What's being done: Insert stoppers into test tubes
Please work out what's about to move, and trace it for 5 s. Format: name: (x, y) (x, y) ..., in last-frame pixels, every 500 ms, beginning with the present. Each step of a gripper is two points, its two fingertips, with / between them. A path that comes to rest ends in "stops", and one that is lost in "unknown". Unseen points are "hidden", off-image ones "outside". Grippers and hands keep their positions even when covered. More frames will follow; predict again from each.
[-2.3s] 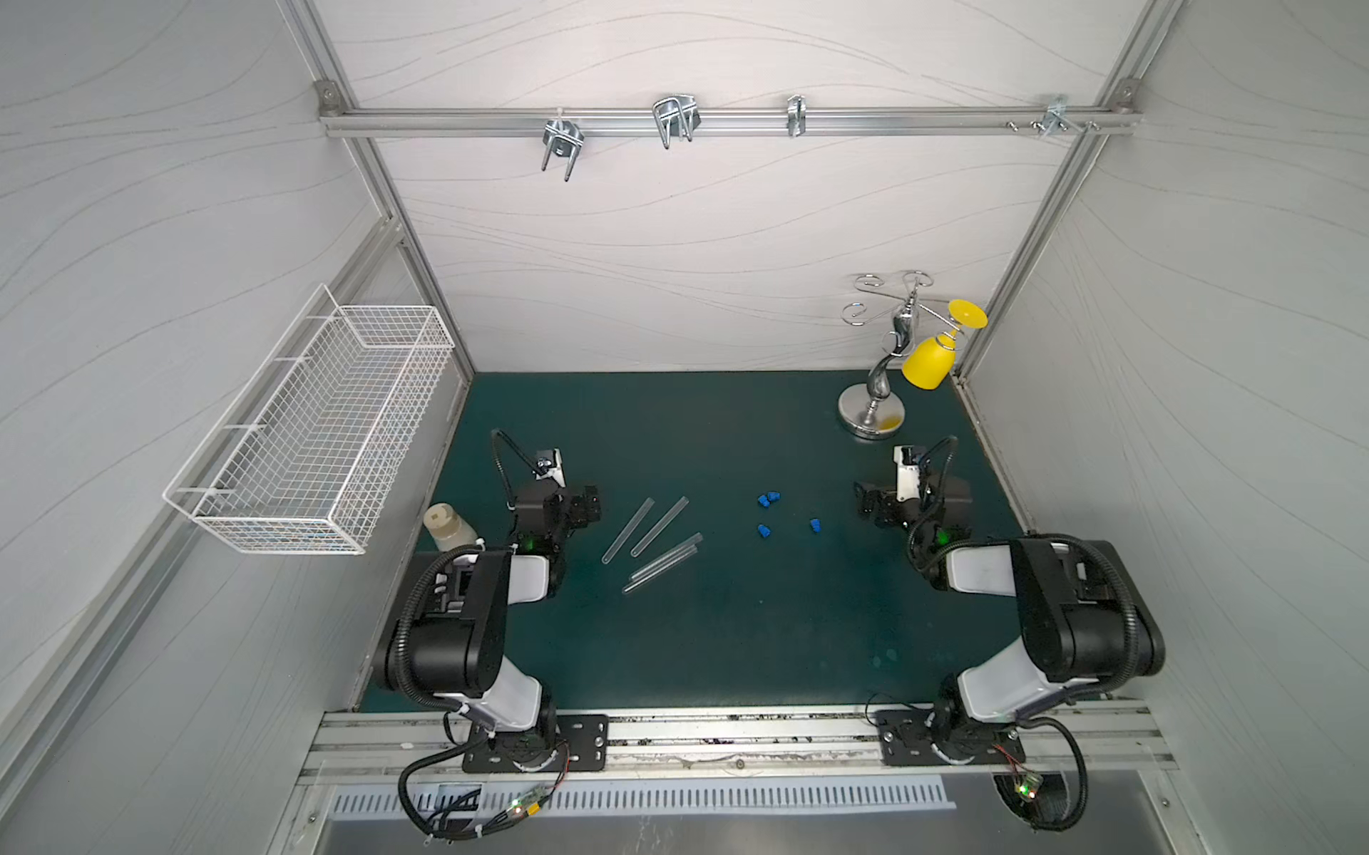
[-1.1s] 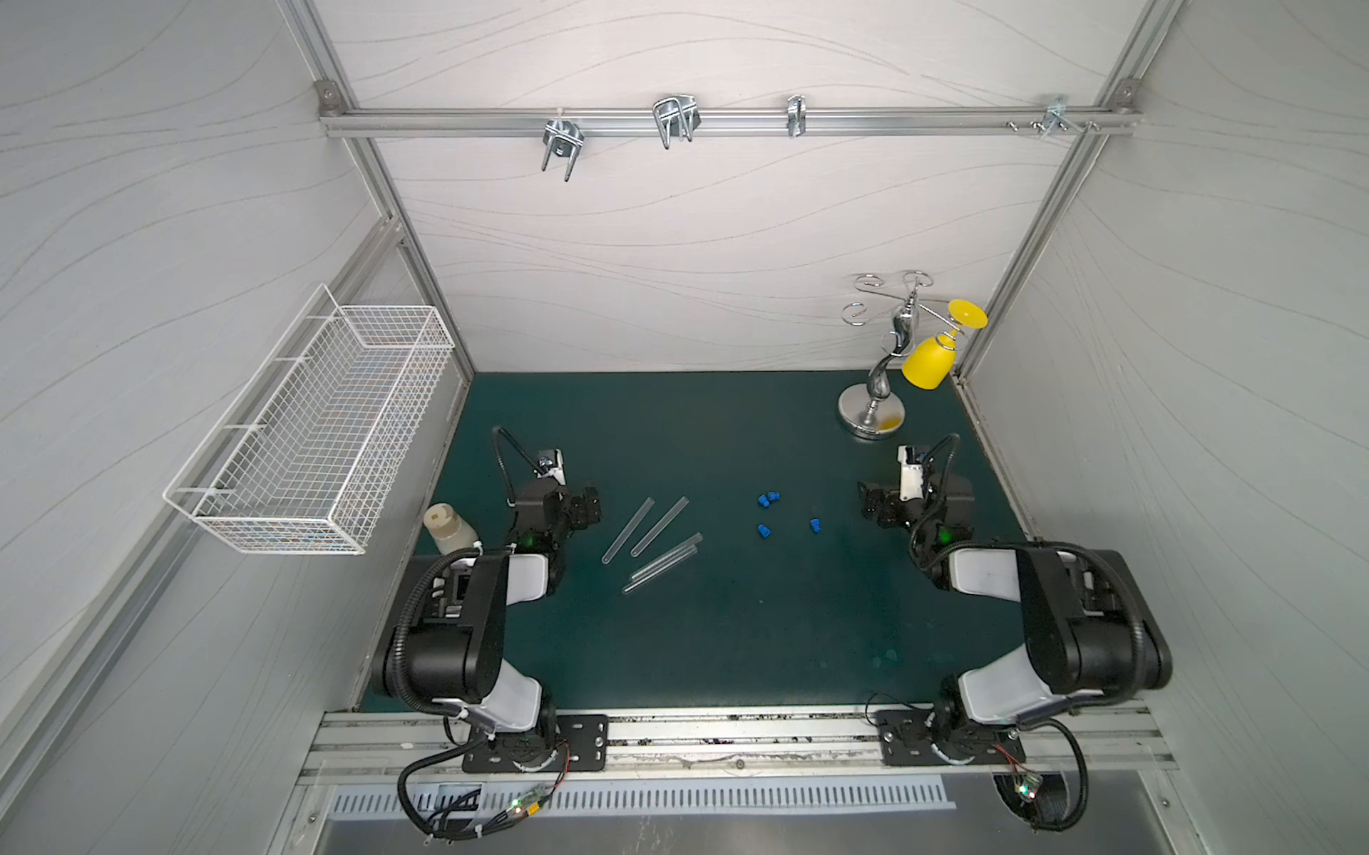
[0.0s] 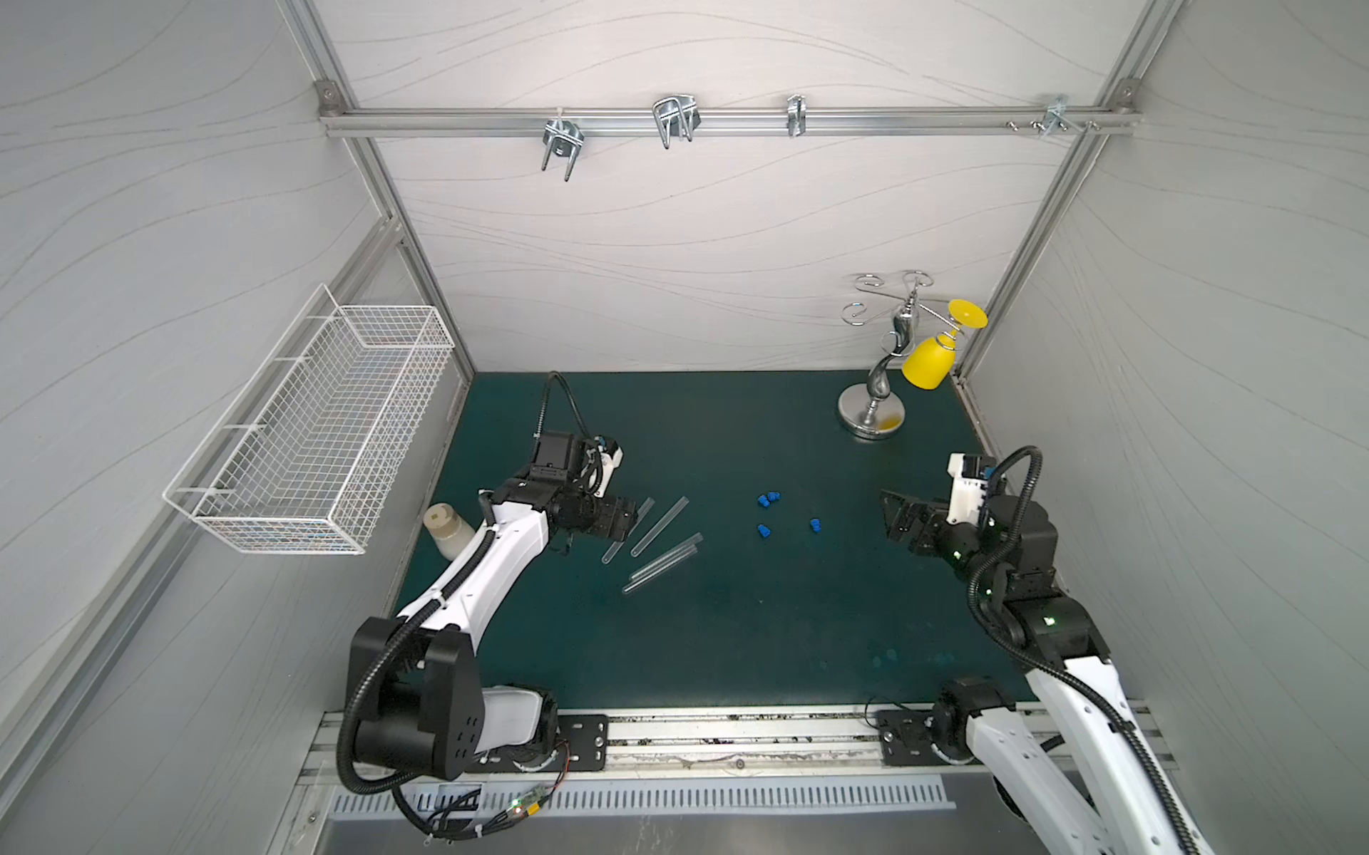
clear test tube: (627, 530) (627, 530) (627, 530) (622, 530) (622, 528) (644, 498) (669, 511) (684, 514) (688, 511) (689, 511) (700, 492)
left gripper: (625, 539)/(637, 509) (629, 535)/(627, 513) (633, 532)/(618, 518) (627, 530)/(618, 526) (627, 528)/(618, 524) (640, 517)/(631, 511) (653, 526)/(647, 518) (661, 527)/(657, 518) stops
right gripper: (890, 537)/(883, 496) (886, 539)/(881, 499) (883, 541)/(879, 502) (881, 541)/(877, 502) (879, 543)/(873, 504) (860, 530)/(845, 498) (793, 520)/(784, 495) (739, 514)/(735, 493) (711, 513)/(710, 496) (704, 512)/(704, 502) (723, 492)/(723, 483)

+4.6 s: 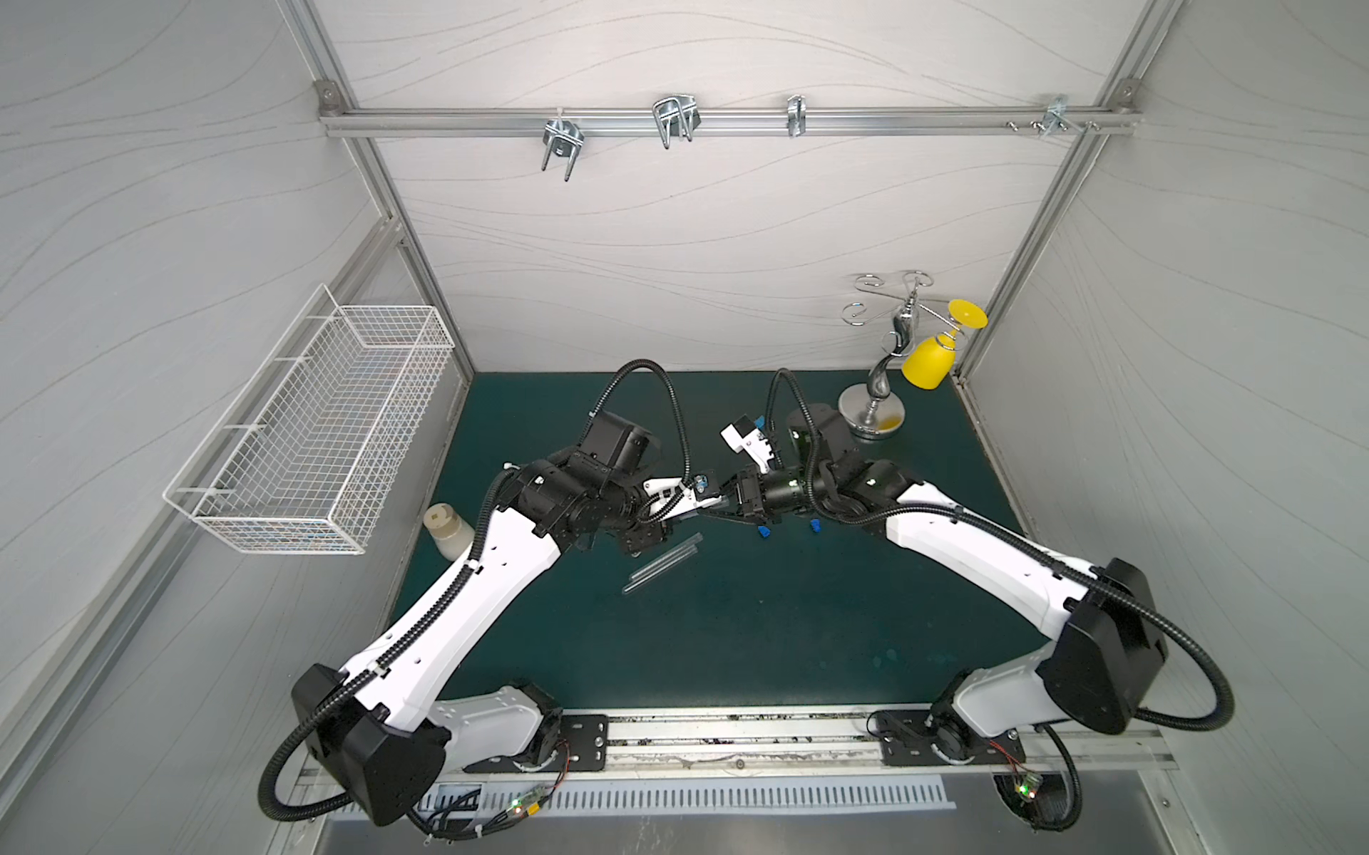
clear test tube: (689, 511) (704, 485) (702, 475) (690, 483) (684, 485) (678, 479) (678, 479) (678, 479) (680, 486) (680, 498) (680, 504)
left gripper: (665, 526)/(661, 515) (672, 528)/(655, 507) (678, 494)/(672, 477) (681, 494)/(676, 475) (684, 491)/(680, 474) (684, 489)/(680, 473) (684, 485)/(680, 474) (682, 483)/(680, 475) (684, 491)/(682, 482) (680, 506)/(678, 497) (677, 512)/(675, 504)
right gripper: (704, 511)/(704, 502) (729, 485)/(729, 477) (736, 475)/(736, 466) (717, 484)/(715, 476) (708, 485)/(705, 476) (701, 479)/(699, 470) (700, 479)/(697, 470) (699, 481)/(697, 468) (716, 487)/(714, 470) (788, 489)/(786, 473) (814, 499)/(816, 486)

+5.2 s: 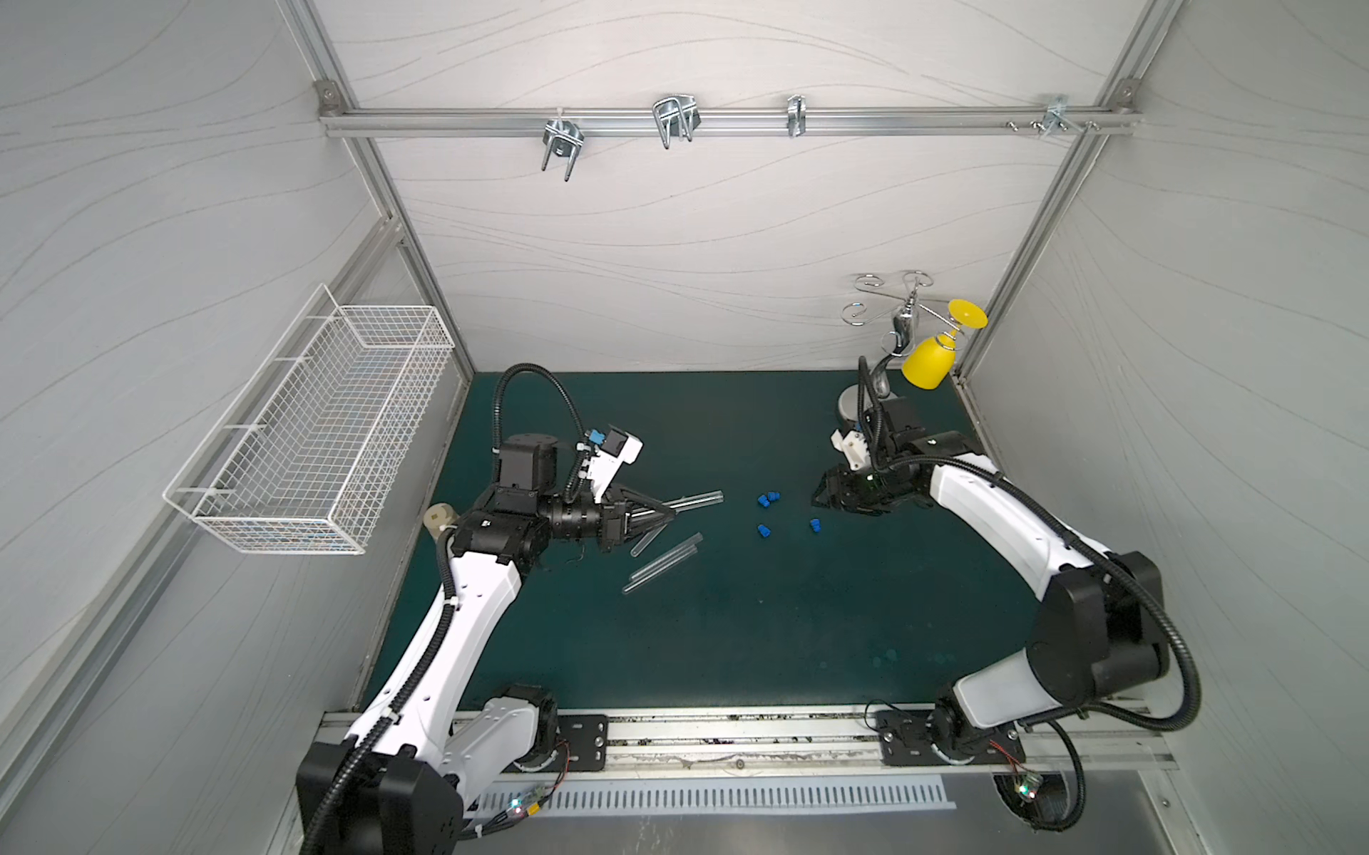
clear test tube: (680, 504) (678, 504) (678, 504) (678, 504) (678, 504) (678, 504) (678, 504) (678, 504) (678, 507) (680, 522) (691, 537)
left gripper: (676, 513)/(674, 504) (674, 513)/(672, 504) (674, 513)/(672, 504) (674, 513)/(672, 504) (674, 513)/(672, 504) (674, 513)/(672, 504) (674, 513)/(672, 504) (674, 513)/(672, 504) (674, 515)/(672, 507) (678, 530)/(676, 522) (687, 545)/(687, 537)
right gripper: (813, 504)/(817, 492) (774, 522)/(780, 510) (762, 536)/(768, 524) (762, 538)/(768, 526) (762, 537)/(768, 526) (762, 536)/(768, 526) (762, 535)/(768, 527) (764, 537)/(770, 530) (783, 541)/(787, 532) (789, 549)/(791, 541) (766, 551)/(766, 543)

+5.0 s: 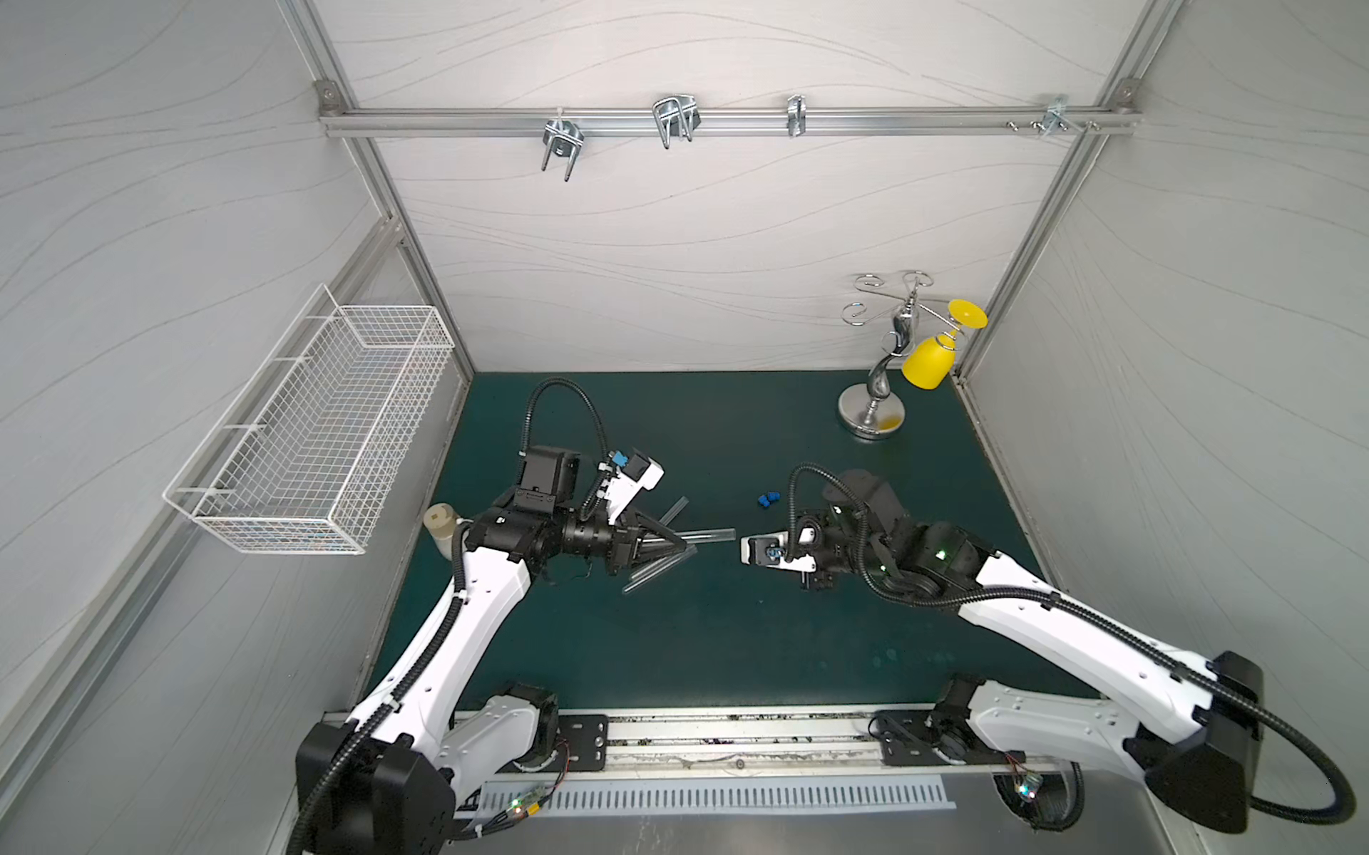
right gripper: (766, 551)/(766, 543) (757, 554)/(757, 545) (754, 553)/(754, 544) (752, 550)/(752, 541) (750, 547)/(750, 538) (748, 545)/(748, 537) (746, 545)/(746, 537) stops

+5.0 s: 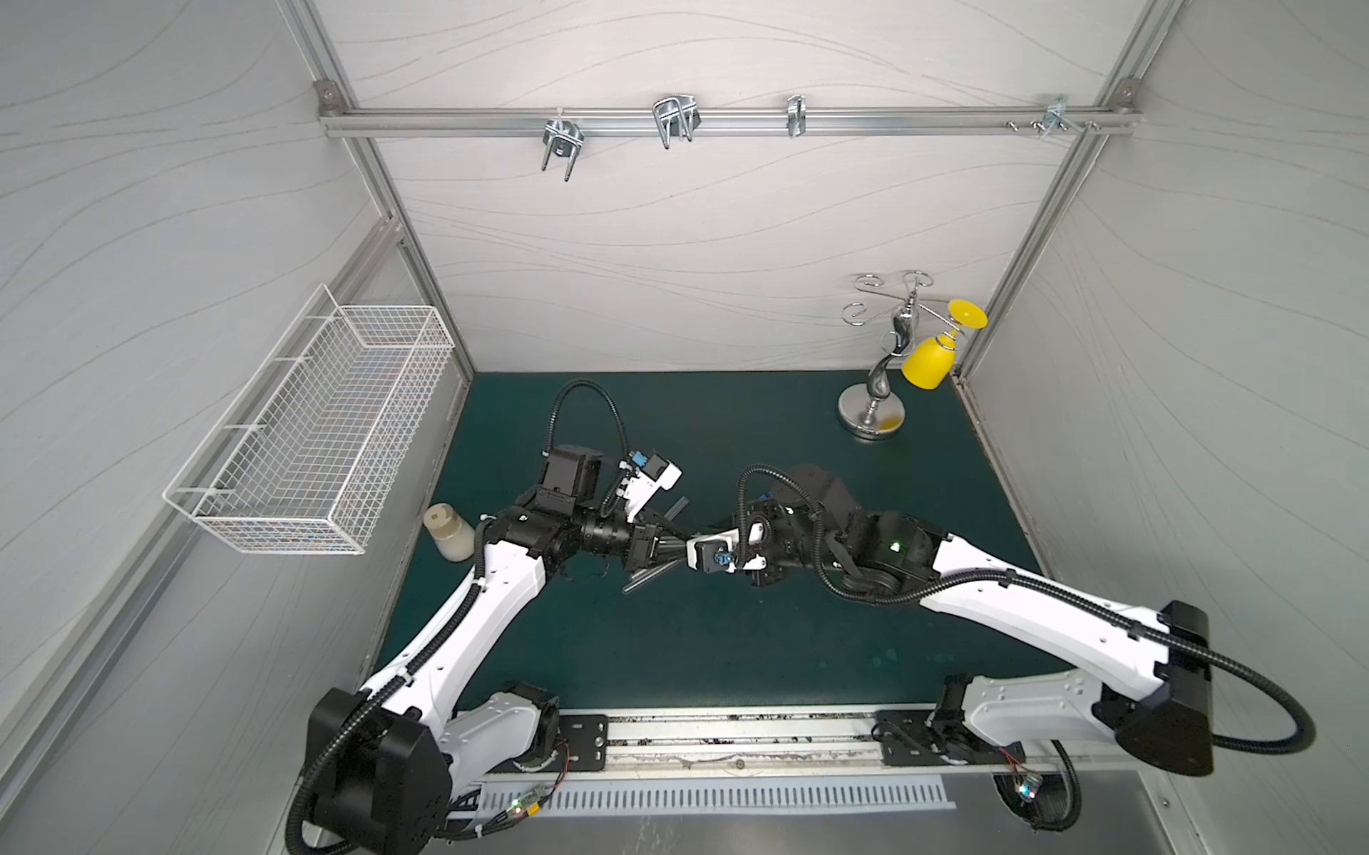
right gripper: (738, 547)/(738, 532) (764, 530)/(768, 504) (785, 527)/(785, 497) (772, 528)/(771, 504) (761, 527)/(763, 507) (759, 524)/(762, 509) (755, 519)/(755, 509) (752, 519)/(752, 510) (750, 523)/(751, 512) (749, 528)/(751, 509) (754, 537)/(755, 512)

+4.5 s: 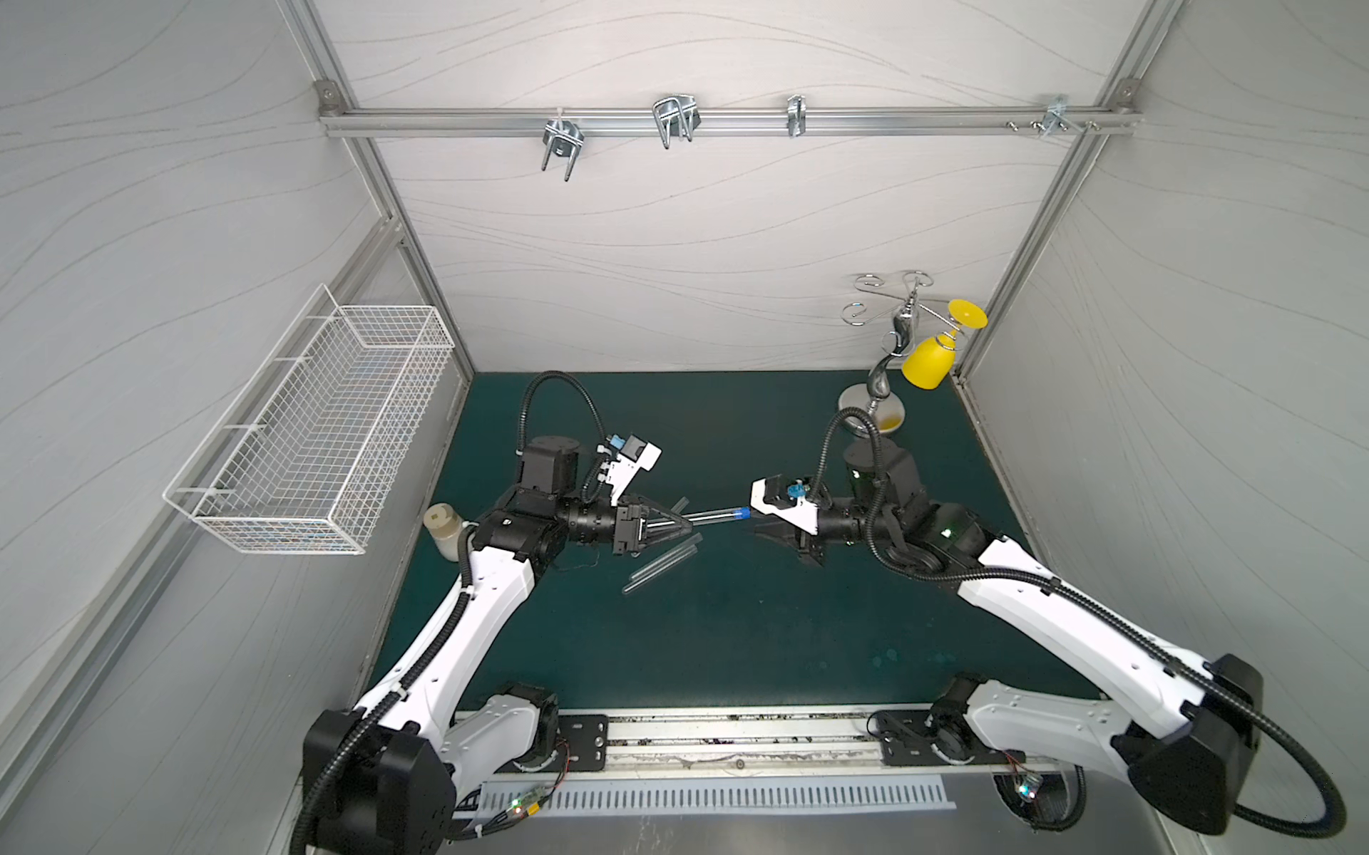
clear test tube: (702, 519) (703, 523) (704, 526) (704, 526) (704, 527) (717, 507) (751, 474) (801, 450) (808, 461) stops
left gripper: (691, 528)/(691, 519) (693, 531)/(693, 523) (695, 534)/(695, 526) (695, 534)/(695, 526) (695, 538)/(694, 524) (683, 539)/(688, 517) (660, 538)/(674, 509) (635, 543)/(654, 505) stops
right gripper: (749, 528)/(751, 509) (754, 537)/(755, 512) (759, 545)/(759, 515) (732, 538)/(732, 516) (723, 533)/(723, 521) (740, 516)/(742, 508) (775, 491)/(780, 484) (815, 474)/(821, 469) (817, 482)/(826, 478) (817, 487)/(830, 481) (836, 489)/(832, 468)

